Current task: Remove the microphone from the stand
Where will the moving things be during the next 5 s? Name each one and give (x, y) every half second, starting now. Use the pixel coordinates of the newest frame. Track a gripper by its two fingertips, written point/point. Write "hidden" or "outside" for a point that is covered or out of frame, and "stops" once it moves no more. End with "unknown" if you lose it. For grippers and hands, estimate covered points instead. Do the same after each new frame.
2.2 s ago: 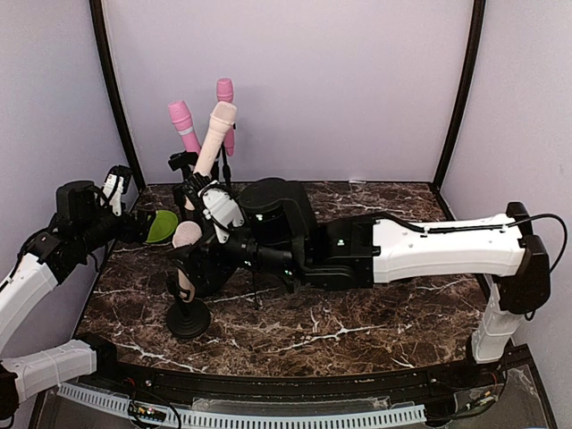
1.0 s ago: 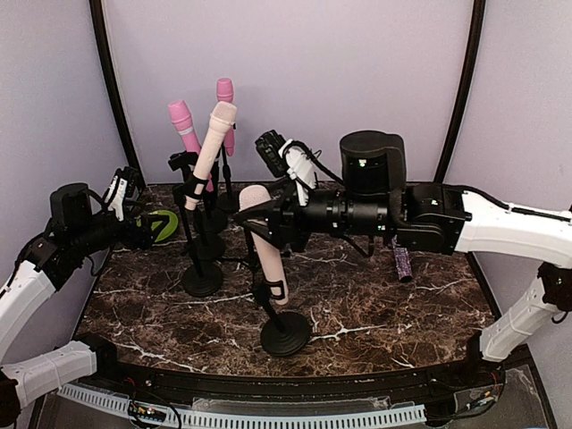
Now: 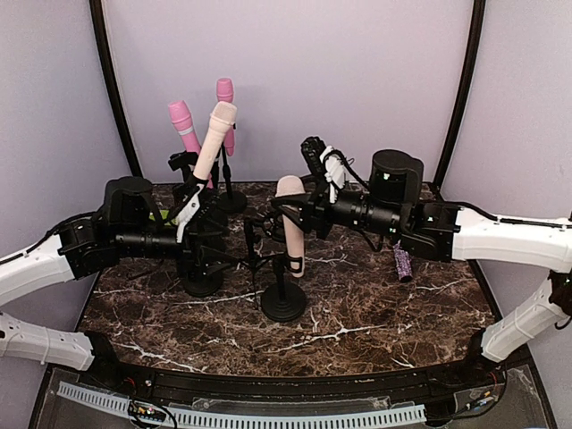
slim peach microphone: (292, 225) (306, 230) (308, 231) (307, 231) (305, 231) (302, 228) stops
robot's left gripper: (228, 232)/(237, 260) (254, 204)/(265, 233) (248, 216)/(264, 241) (248, 219)/(264, 243) (255, 226)/(269, 252) (268, 254)/(276, 278) (277, 263)/(282, 277) (279, 265)/(281, 272) stops
robot's right gripper: (273, 202)/(285, 187) (286, 198)/(314, 174) (298, 188)/(333, 179) (288, 186)/(324, 187) (296, 200)/(317, 198) (287, 200)/(303, 192) (282, 201)/(298, 192) (283, 199)/(298, 190) (286, 194)/(301, 188) (290, 187)/(307, 185) (286, 195)/(301, 189)

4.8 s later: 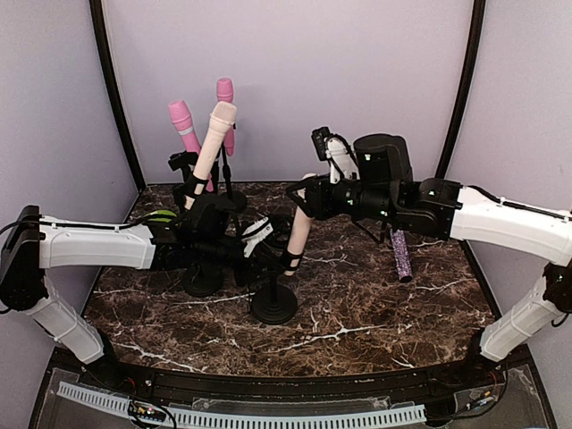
slim peach microphone: (301, 223) (302, 224) (304, 223) (303, 223) (304, 223) (306, 223) (307, 222) (309, 223) (313, 223) stops
robot's right gripper: (287, 191)/(303, 187) (286, 195)/(300, 188) (293, 188)/(310, 186) (288, 191)/(303, 187) (290, 192)/(303, 188) (298, 185)/(314, 185) (296, 188)/(311, 186) (295, 193)/(306, 187) (303, 188)/(317, 185) (307, 186)/(321, 185) (304, 191)/(316, 187)

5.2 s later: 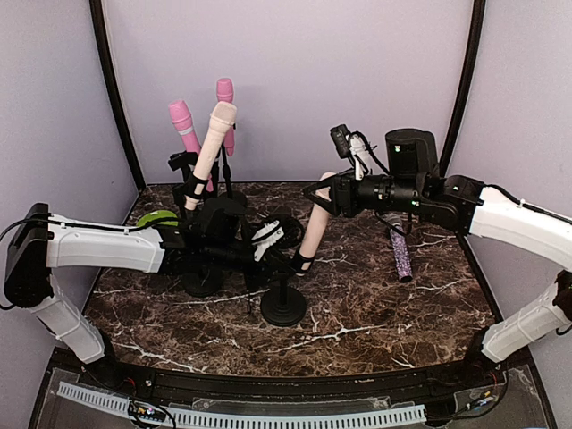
slim peach microphone: (316, 223) (318, 222) (319, 221) (320, 220) (321, 219) (321, 219) (323, 219) (327, 217) (329, 203) (348, 201) (373, 210)
short black round-base stand: (284, 292) (284, 292) (284, 292) (285, 292) (285, 292) (285, 292) (286, 292) (287, 292) (287, 292) (287, 281) (286, 265)
robot's left gripper: (290, 266)/(293, 274) (291, 266)/(294, 273) (291, 266)/(294, 273) (292, 267)/(294, 274) (292, 267)/(295, 274) (292, 266)/(295, 273) (293, 266)/(295, 274) (294, 267)/(296, 275) (294, 268)/(296, 276) (292, 265)/(296, 273) (293, 240)/(298, 246)
robot's right gripper: (304, 192)/(316, 187) (311, 186)/(325, 184) (311, 184)/(326, 184) (308, 188)/(321, 184) (311, 186)/(324, 183) (314, 181)/(329, 180) (314, 183)/(328, 182) (317, 184)/(330, 181) (326, 166)/(338, 164) (344, 151)/(357, 151) (370, 168)/(387, 168)

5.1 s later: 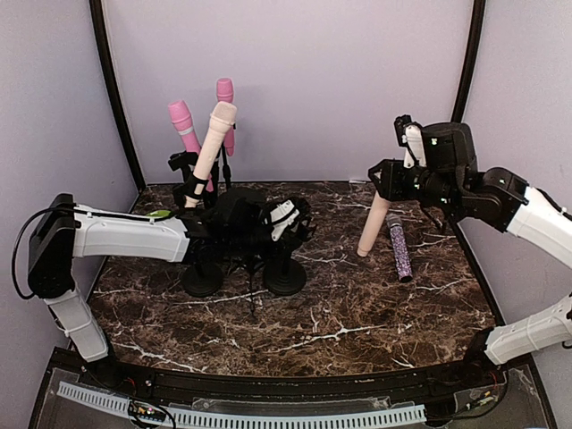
slim peach microphone: (377, 212) (381, 235) (381, 247) (377, 249) (373, 255) stops
short black round-base stand: (286, 263) (280, 253) stops
large cream microphone: (209, 154) (209, 154) (209, 154) (209, 154) (209, 154) (209, 154) (209, 154) (209, 154) (214, 159) (243, 175) (284, 180)
tall black round-base stand: (196, 250) (196, 250) (196, 250) (196, 250) (196, 250) (196, 250) (196, 250) (196, 251) (199, 255) (219, 270) (251, 278)
robot's left gripper: (292, 236)/(297, 242) (282, 226)/(288, 234) (256, 195)/(273, 216) (189, 166)/(208, 181) (169, 172)/(189, 183) (158, 192)/(181, 203) (174, 198)/(186, 204) (178, 194)/(186, 198) (182, 200)/(186, 204) (206, 214)/(209, 220) (239, 220)/(241, 226)
robot's right gripper: (371, 172)/(388, 172) (367, 201)/(384, 200) (370, 211)/(386, 210) (360, 226)/(376, 224) (358, 230)/(378, 228) (354, 217)/(380, 217) (352, 197)/(379, 200) (353, 196)/(379, 199) (348, 194)/(373, 198) stops

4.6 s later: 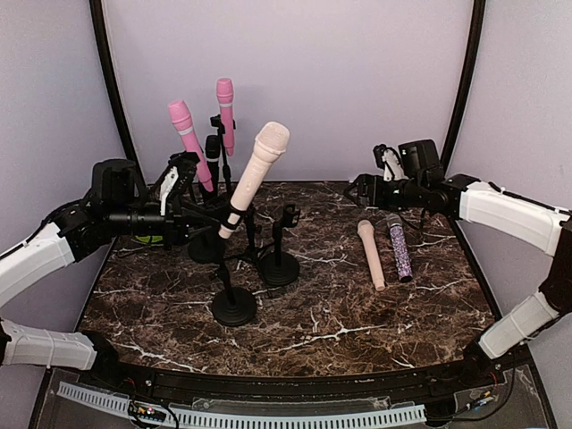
large cream microphone: (253, 178) (296, 181) (331, 182) (334, 178) (337, 176) (338, 179) stops
tall black round-base stand: (228, 275) (260, 279) (279, 279) (284, 274) stops
robot's left gripper: (215, 217)/(217, 223) (250, 221)/(252, 227) (282, 217)/(286, 223) (285, 212)/(289, 218) (289, 209)/(293, 216) (290, 213)/(294, 219) (286, 214)/(292, 225) (256, 252)/(269, 273) (265, 268)/(275, 287) (271, 266)/(279, 283) (274, 272)/(279, 282)
robot's right gripper: (345, 193)/(369, 198) (348, 196)/(372, 201) (348, 199)/(372, 206) (363, 173)/(371, 175) (365, 176)/(364, 169) (337, 166)/(342, 162) (329, 165)/(333, 162) stops

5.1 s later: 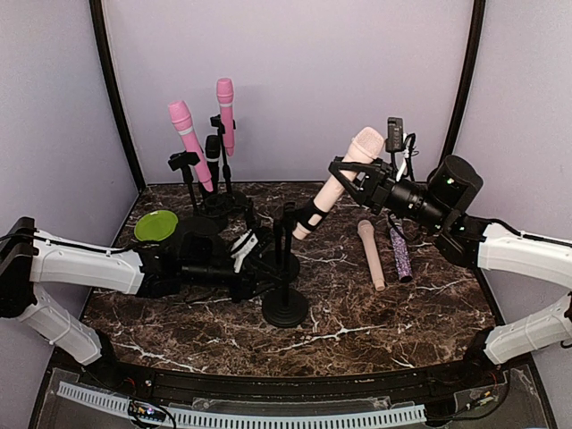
robot's left gripper: (275, 272)/(279, 281) (276, 273)/(279, 277) (276, 277)/(279, 280) (276, 282)/(278, 283) (273, 287)/(275, 285) (268, 286)/(272, 284) (250, 262)/(261, 270) (256, 277)/(266, 298) (268, 281)/(276, 310) (273, 272)/(280, 293) (275, 274)/(279, 288)

